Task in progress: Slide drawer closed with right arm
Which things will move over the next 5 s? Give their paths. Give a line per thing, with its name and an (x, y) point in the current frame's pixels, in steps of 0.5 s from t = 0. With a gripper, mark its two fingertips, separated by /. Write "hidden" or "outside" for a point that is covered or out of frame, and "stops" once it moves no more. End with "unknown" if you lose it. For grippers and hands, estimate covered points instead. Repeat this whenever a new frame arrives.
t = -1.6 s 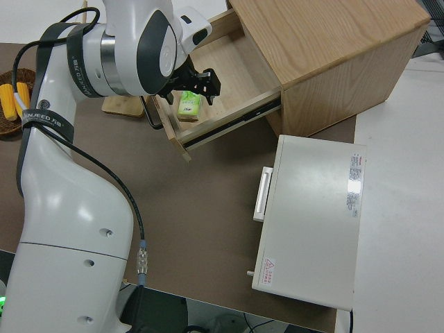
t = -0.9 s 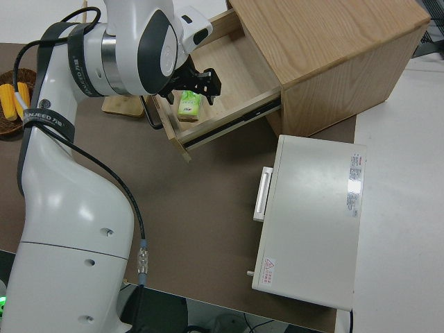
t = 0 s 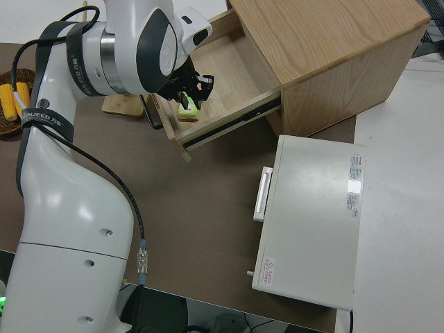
black robot gripper: (186, 108)/(199, 109) (189, 109)/(196, 109) (188, 111)/(191, 111) (181, 115)/(184, 115) (168, 119)/(171, 119) (137, 122)/(139, 122) (105, 126)/(108, 125) (109, 120)/(112, 117) (118, 120)/(121, 117) (125, 122)/(129, 119) (134, 120)/(138, 116)

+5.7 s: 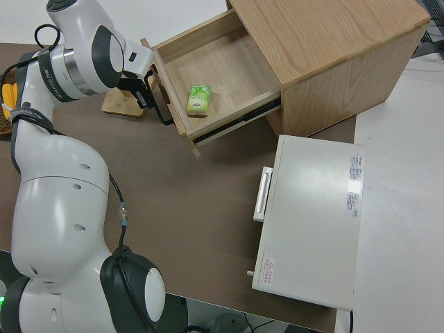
wooden drawer with black handle: (216, 79) (229, 73) (239, 68) (258, 59) (281, 48) (291, 43) (297, 40) stops
green tissue pack: (199, 101) (211, 95) (222, 90) (241, 81) (263, 70) hidden hidden hidden hidden hidden hidden
black robot gripper: (151, 108)/(154, 105) (164, 104)/(167, 100) (175, 100)/(179, 97) (197, 96)/(201, 92) (223, 91)/(227, 88) (235, 90)/(240, 87) (243, 90)/(247, 87) (244, 90)/(248, 87) (241, 88)/(245, 85) (230, 94)/(233, 92) (213, 107)/(217, 105)

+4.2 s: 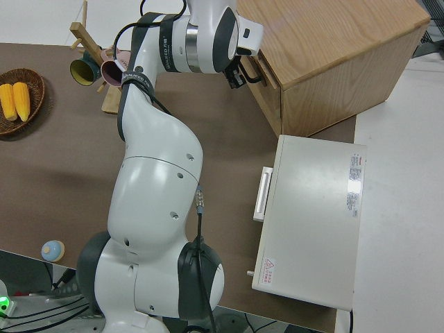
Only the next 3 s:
black robot gripper: (239, 87)/(243, 84) (223, 99)/(227, 97) (207, 111)/(210, 111) (191, 120)/(196, 121) (179, 115)/(197, 117) (167, 109)/(197, 114) (157, 105)/(197, 111)

